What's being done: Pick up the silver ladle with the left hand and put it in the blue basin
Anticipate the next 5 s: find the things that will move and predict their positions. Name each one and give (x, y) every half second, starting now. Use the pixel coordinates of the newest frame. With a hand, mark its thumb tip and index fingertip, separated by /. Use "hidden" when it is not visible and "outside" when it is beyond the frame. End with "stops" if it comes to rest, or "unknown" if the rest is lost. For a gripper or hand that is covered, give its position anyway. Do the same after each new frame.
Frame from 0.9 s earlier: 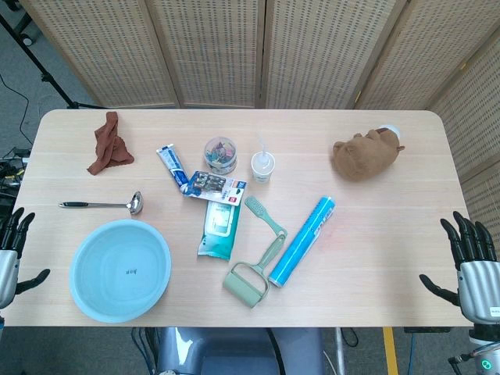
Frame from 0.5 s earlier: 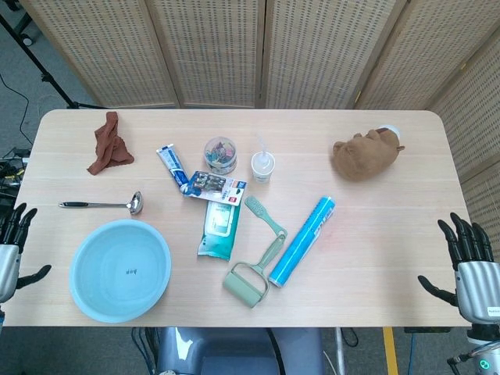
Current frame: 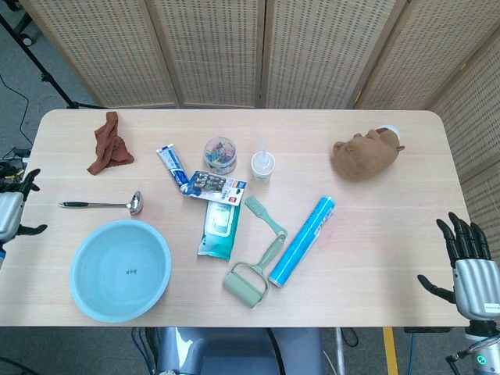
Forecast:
silver ladle: (105, 205) (105, 205) (105, 205) (105, 205) (105, 205) (105, 205) (107, 207) (102, 197) (99, 193) (107, 223) (112, 258)
left robot hand: (46, 227)/(39, 170) (59, 217)/(59, 181) (70, 211)/(73, 193) (79, 211)/(81, 196) (83, 212)/(85, 201) (84, 212)/(86, 206) (85, 211)/(87, 208) (76, 197)/(78, 193) (70, 187)/(73, 182) (78, 207)/(81, 202) (86, 234)/(90, 230)
right robot hand: (418, 276)/(437, 220) (423, 273)/(443, 217) (423, 271)/(444, 215) (423, 270)/(445, 215) (423, 270)/(444, 214) (421, 270)/(441, 214) (419, 270)/(439, 214) (418, 271)/(438, 215) (417, 272)/(438, 216) (420, 273)/(444, 216) (424, 273)/(450, 215)

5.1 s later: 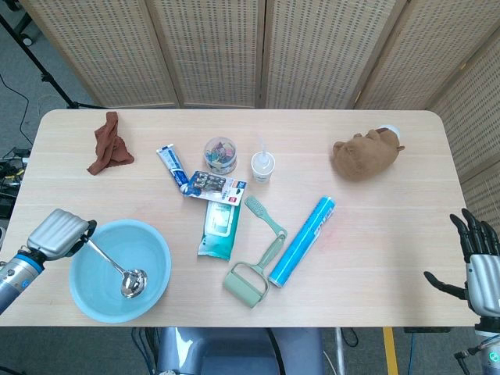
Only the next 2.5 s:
silver ladle: (111, 262) (118, 266) (128, 259) (118, 257) (108, 254) (102, 252)
left robot hand: (86, 237)/(91, 233) (95, 243)/(101, 236) (105, 237)/(112, 230) (93, 234)/(100, 227) (81, 231)/(87, 224) (74, 229)/(80, 222)

